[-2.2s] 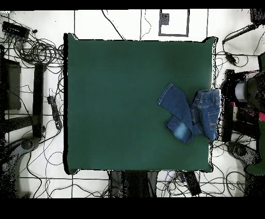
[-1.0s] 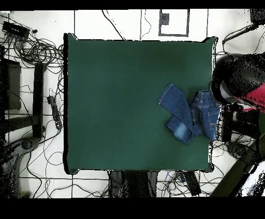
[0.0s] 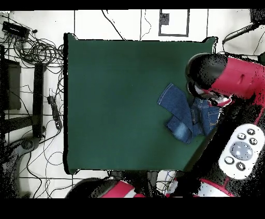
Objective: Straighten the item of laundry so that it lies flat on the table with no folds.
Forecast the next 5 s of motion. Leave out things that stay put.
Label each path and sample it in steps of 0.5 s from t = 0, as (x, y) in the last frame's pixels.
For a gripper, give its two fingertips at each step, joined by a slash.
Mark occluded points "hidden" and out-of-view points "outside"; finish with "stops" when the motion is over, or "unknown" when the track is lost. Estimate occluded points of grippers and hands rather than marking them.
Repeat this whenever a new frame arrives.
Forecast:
gripper: (221, 98)/(221, 98) (204, 97)/(204, 97) (186, 96)/(186, 96) (183, 93)/(183, 93) (190, 84)/(190, 84) (192, 77)/(192, 77) (192, 68)/(192, 68) (194, 62)/(194, 62) (190, 63)/(190, 64) (188, 63)/(191, 71) (187, 66)/(190, 74)

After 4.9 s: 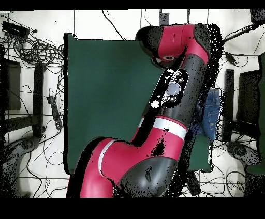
gripper: (187, 65)/(190, 73) (188, 74)/(190, 82) (188, 80)/(191, 88) (190, 79)/(193, 87) (193, 77)/(196, 85) (194, 82)/(197, 89) (196, 86)/(198, 93) (199, 87)/(201, 94) (208, 89)/(210, 96) (208, 92)/(209, 96) (206, 94)/(206, 94)

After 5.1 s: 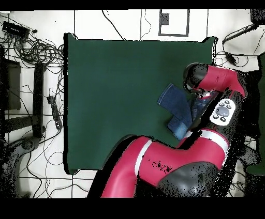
blue jeans: (192, 114) (189, 112) (181, 108) (165, 100) (157, 94) (158, 90) (164, 86) (185, 84) (220, 99) (236, 110) (239, 113)
gripper: (206, 94)/(206, 94) (204, 95)/(204, 95) (196, 92)/(196, 92) (183, 82)/(183, 83) (175, 75)/(175, 75) (188, 73)/(188, 73) (200, 69)/(200, 69) (228, 77)/(228, 78) outside outside outside

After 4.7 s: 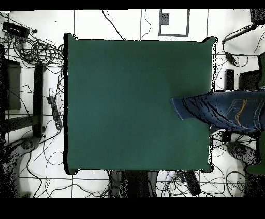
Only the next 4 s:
blue jeans: (237, 112) (241, 114) (252, 122) (258, 126) (259, 126) (261, 125) (262, 122) (263, 120) (263, 119)

